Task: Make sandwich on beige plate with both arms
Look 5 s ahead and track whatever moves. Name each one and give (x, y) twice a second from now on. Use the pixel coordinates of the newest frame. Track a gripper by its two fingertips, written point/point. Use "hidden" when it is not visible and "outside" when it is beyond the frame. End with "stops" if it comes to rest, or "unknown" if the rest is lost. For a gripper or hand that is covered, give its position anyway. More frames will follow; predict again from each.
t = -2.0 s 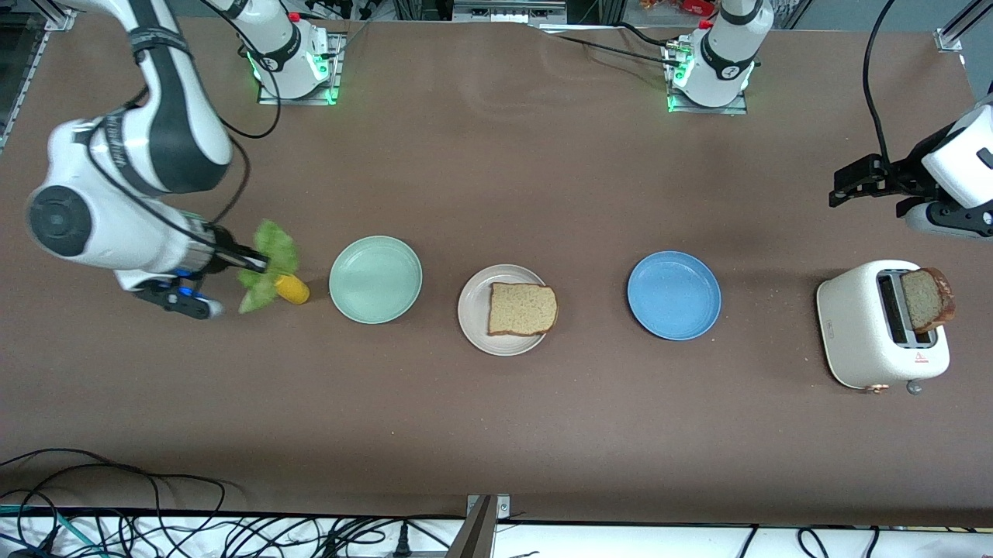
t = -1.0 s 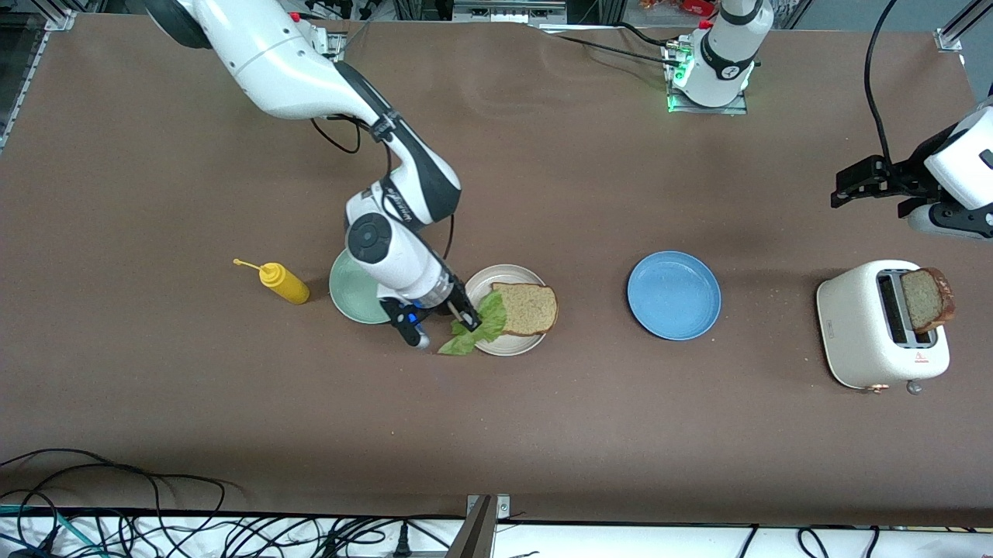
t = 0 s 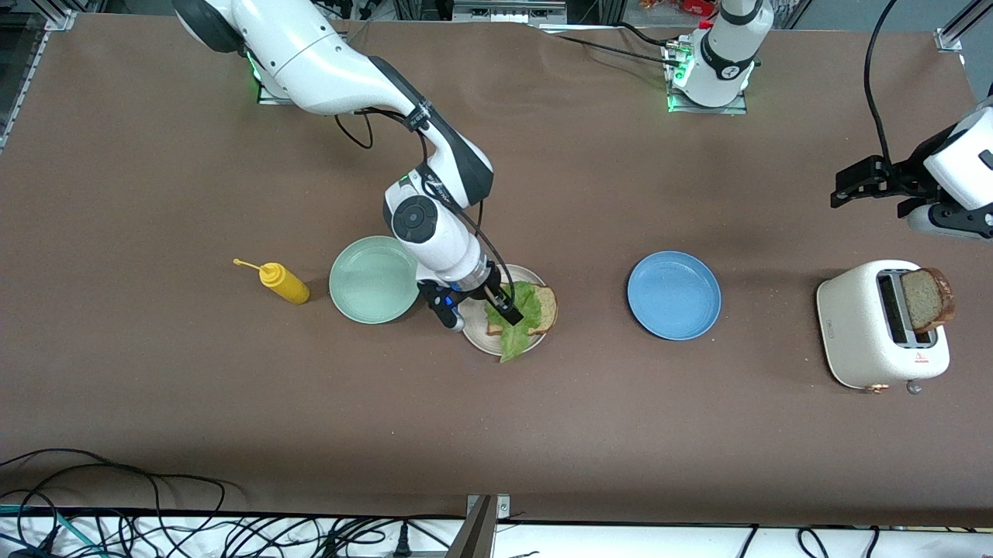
robot's right gripper: (493, 290)/(516, 319) (447, 294)/(474, 325) (345, 285)/(385, 310) (229, 259)/(284, 269) (174, 279)/(226, 269) (193, 291)/(230, 267) (193, 296)/(219, 263) (227, 308)/(246, 272) (256, 313)/(270, 273) (270, 310)/(282, 268) (280, 299)/(287, 259)

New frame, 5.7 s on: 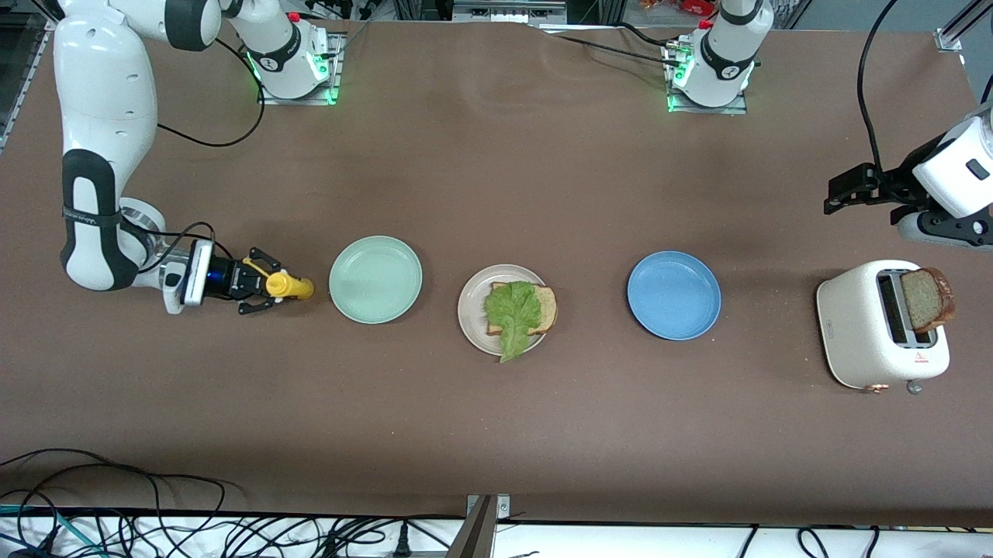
yellow mustard bottle: (285, 284) (280, 315) (300, 334) (316, 337) (352, 322) (373, 302) (390, 297) (394, 304) (368, 315) (339, 329) (303, 328)
robot's left gripper: (828, 207)/(889, 217) (826, 209)/(887, 219) (825, 209)/(886, 219) (825, 209)/(886, 219) (825, 210)/(886, 220) (826, 210)/(886, 220) (826, 213)/(886, 222) (831, 217)/(890, 225) (869, 231)/(933, 234) (908, 260)/(973, 266) (922, 278)/(983, 286)
robot's right gripper: (296, 297)/(299, 282) (292, 321)/(295, 313) (308, 335)/(309, 333) (307, 338)/(308, 335) (339, 317)/(340, 315) (370, 302)/(371, 300) (394, 302)/(394, 299) (400, 310)/(399, 307) (361, 311)/(362, 309) (335, 330)/(336, 327) (303, 331)/(305, 328)

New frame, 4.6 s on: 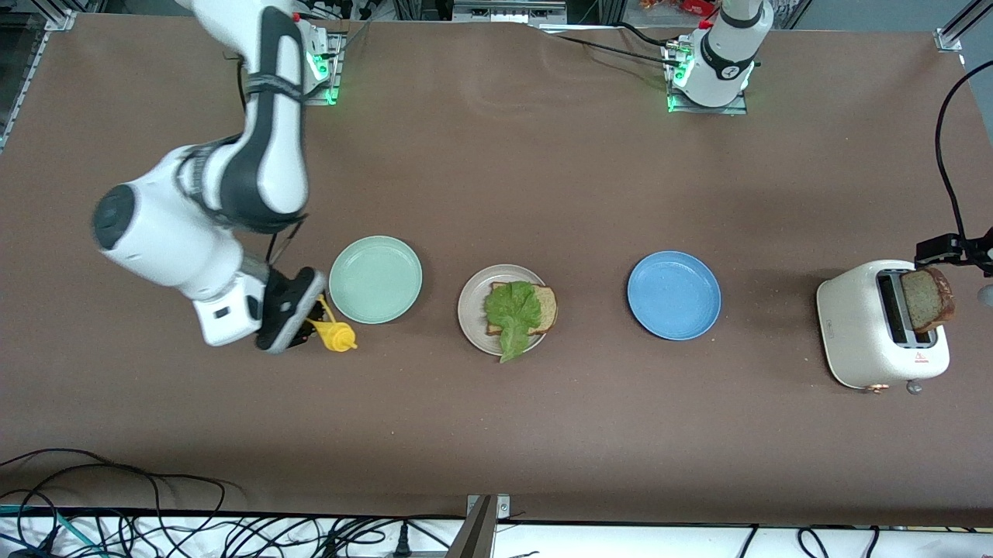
yellow mustard bottle: (332, 332) (295, 327) (286, 302) (274, 286) (283, 283) (289, 282) (291, 282) stops
dark-crusted toast slice: (926, 299) (926, 299) (926, 299) (923, 300) (926, 302) (932, 302) (942, 303) (950, 302) (922, 298) (845, 290) (763, 288)
robot's left gripper: (917, 262)/(982, 270) (922, 282)/(981, 290) (905, 291)/(958, 297) (911, 294)/(930, 296) (922, 296)/(926, 296) (946, 295)/(951, 296) (952, 295)/(957, 296) (973, 290)/(979, 291) (938, 285)/(943, 287) (860, 281)/(864, 283) (776, 278)/(779, 281)
robot's right gripper: (327, 332)/(329, 329) (306, 329)/(307, 327) (300, 306)/(301, 303) (287, 287)/(288, 284) (299, 286)/(299, 283) (301, 287)/(301, 285) (303, 285)/(303, 283) (295, 297)/(299, 271) (277, 307)/(285, 266) (231, 317)/(240, 275) (188, 345)/(197, 300)

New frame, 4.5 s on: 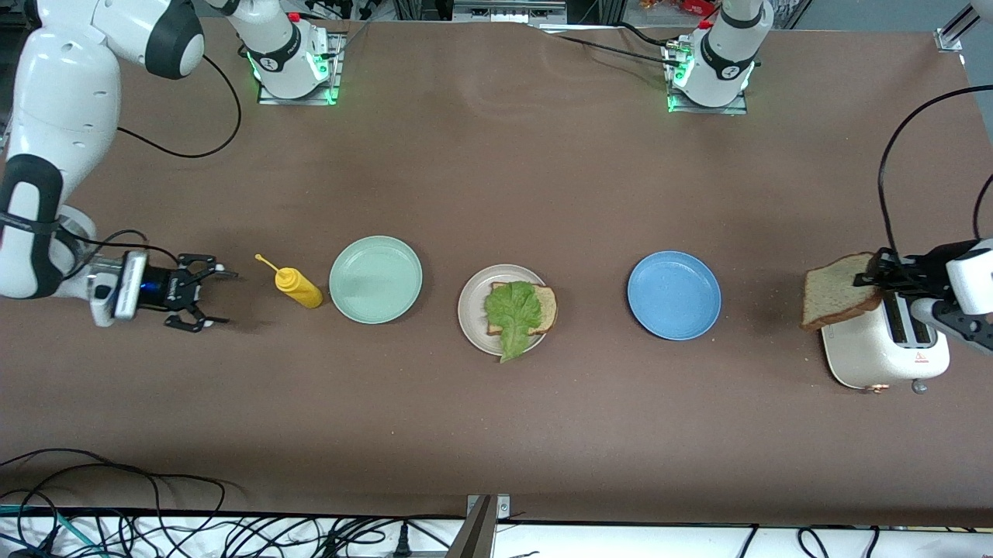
dark-crusted toast slice: (842, 290) (760, 288) (677, 278) (608, 275) (554, 284) (526, 299) (515, 302) (517, 304) stops
robot's left gripper: (857, 280)/(861, 283) (774, 278)/(777, 280) (677, 269)/(680, 271) (614, 267)/(617, 268) (559, 282)/(562, 282) (535, 293)/(537, 293) (526, 297)/(528, 296) (523, 300)/(539, 299) (528, 308)/(549, 305) (563, 332)/(589, 327) (614, 335)/(649, 336)
robot's right gripper: (229, 318)/(237, 276) (188, 345)/(197, 301) (185, 344)/(194, 304) (153, 315)/(171, 280) (60, 268)/(109, 241) (72, 231)/(126, 219) (54, 196)/(115, 191) (82, 210)/(142, 206) (86, 220)/(148, 217) (80, 228)/(143, 225) (80, 228)/(143, 225)

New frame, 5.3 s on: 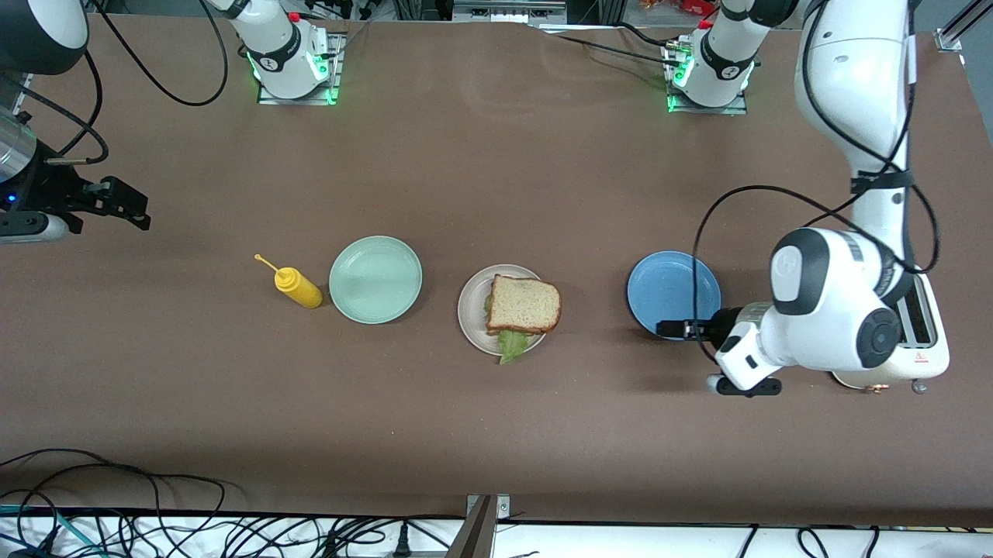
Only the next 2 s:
robot's left gripper: (657, 328)/(696, 330) (724, 306)/(773, 311) (784, 261)/(840, 264) (824, 220)/(883, 223) (828, 194)/(890, 198)
robot's right gripper: (81, 228)/(144, 225) (83, 227)/(144, 224) (75, 225)/(137, 223) (77, 213)/(137, 212) (70, 205)/(131, 205)

